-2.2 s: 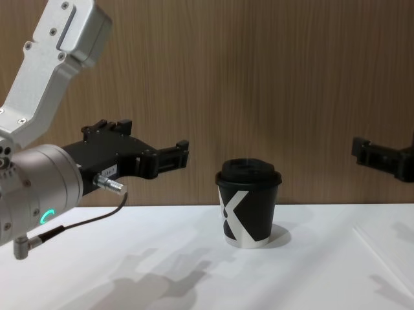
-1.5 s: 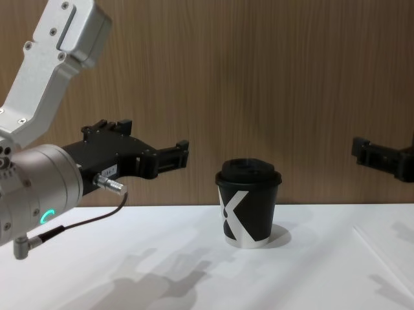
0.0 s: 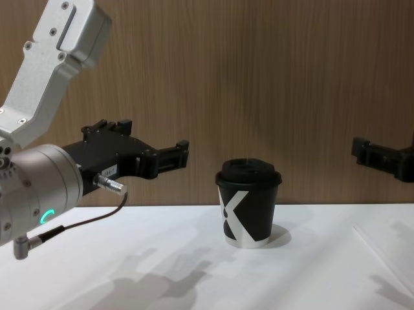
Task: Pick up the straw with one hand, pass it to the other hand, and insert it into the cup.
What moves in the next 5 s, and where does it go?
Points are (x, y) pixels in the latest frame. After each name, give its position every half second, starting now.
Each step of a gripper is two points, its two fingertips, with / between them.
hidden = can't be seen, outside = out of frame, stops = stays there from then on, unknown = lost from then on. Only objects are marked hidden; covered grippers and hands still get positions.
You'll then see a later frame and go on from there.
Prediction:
right gripper: (356, 146)/(413, 132) (361, 169)/(413, 153) (366, 191)/(413, 175) (371, 214)/(413, 197) (375, 240)/(413, 221) (376, 258)/(413, 239) (375, 272)/(413, 251) (372, 279)/(413, 258) (370, 283)/(413, 262) (368, 285)/(413, 264) (367, 287)/(413, 265)

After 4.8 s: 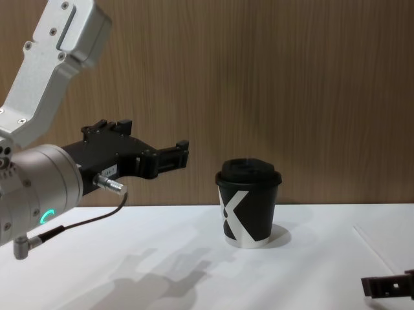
white straw: (387, 265) (387, 265) (387, 265) (386, 265) (383, 262) (376, 250) (369, 238) (371, 192) (376, 138) (381, 84) (370, 47)
right gripper: (366, 287)/(413, 265) (367, 288)/(413, 266) (369, 289)/(413, 268) (380, 288)/(413, 275) (394, 286)/(408, 280) (399, 275)/(409, 270) (404, 265)/(411, 261) (407, 225)/(412, 221) (410, 177)/(413, 173) (413, 130)/(413, 125) (413, 105)/(413, 99)

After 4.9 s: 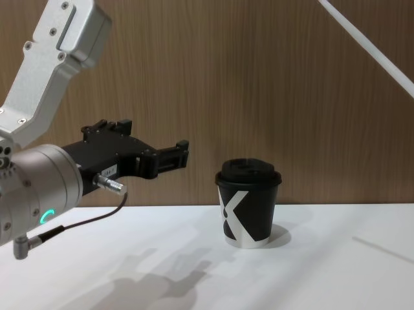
white straw: (370, 48) (367, 39) (367, 38) (367, 36) stops
left gripper: (184, 147)/(126, 126) (184, 147)/(126, 126) (184, 147)/(126, 126) (184, 147)/(126, 126) (192, 143)/(136, 122) (216, 113)/(161, 100) (242, 76)/(187, 72) (270, 34)/(213, 38) (295, 0)/(238, 11) (305, 0)/(255, 7) (316, 0)/(273, 2)
right gripper: (413, 107)/(413, 101) (413, 97)/(413, 91) (413, 94)/(413, 88) (413, 88)/(413, 83) (412, 85)/(413, 80) stops

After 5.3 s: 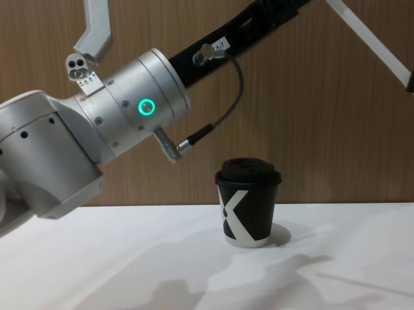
white straw: (365, 35) (363, 36) (361, 37) (357, 43) (352, 50) (340, 56) (326, 62) (307, 67) (289, 70) (281, 72) (272, 74)
left gripper: (323, 0)/(283, 0) (319, 0)/(295, 0) (316, 0)/(307, 0) (315, 0)/(310, 0) (315, 0)/(310, 0) (312, 2)/(308, 2) (309, 5)/(305, 5) (304, 13)/(299, 13) (294, 22)/(289, 22) (287, 32)/(281, 31) (279, 41)/(273, 40)
right gripper: (411, 84)/(413, 79) (411, 84)/(413, 79) (411, 84)/(413, 79) (407, 85)/(413, 75) (401, 87)/(413, 71) (396, 94)/(413, 72) (393, 99)/(413, 74) stops

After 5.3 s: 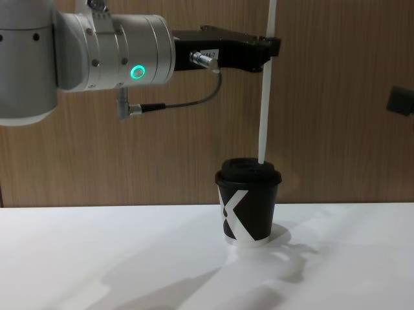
white straw: (267, 75) (267, 79) (265, 81) (265, 84) (264, 89) (257, 143) (254, 170) stops
left gripper: (275, 47)/(268, 46) (274, 52)/(267, 51) (273, 55)/(266, 53) (273, 58)/(266, 57) (272, 64)/(264, 63) (278, 69)/(261, 63) (286, 74)/(253, 62) (287, 78)/(241, 62) (278, 79)/(228, 65) (283, 64)/(232, 50) (288, 52)/(236, 39)
right gripper: (393, 99)/(413, 74) (393, 99)/(413, 74) (393, 99)/(413, 74) (393, 99)/(413, 74) (393, 99)/(413, 74) (393, 99)/(413, 74) (392, 98)/(413, 72) (385, 68)/(413, 50) (371, 0)/(413, 0) outside outside

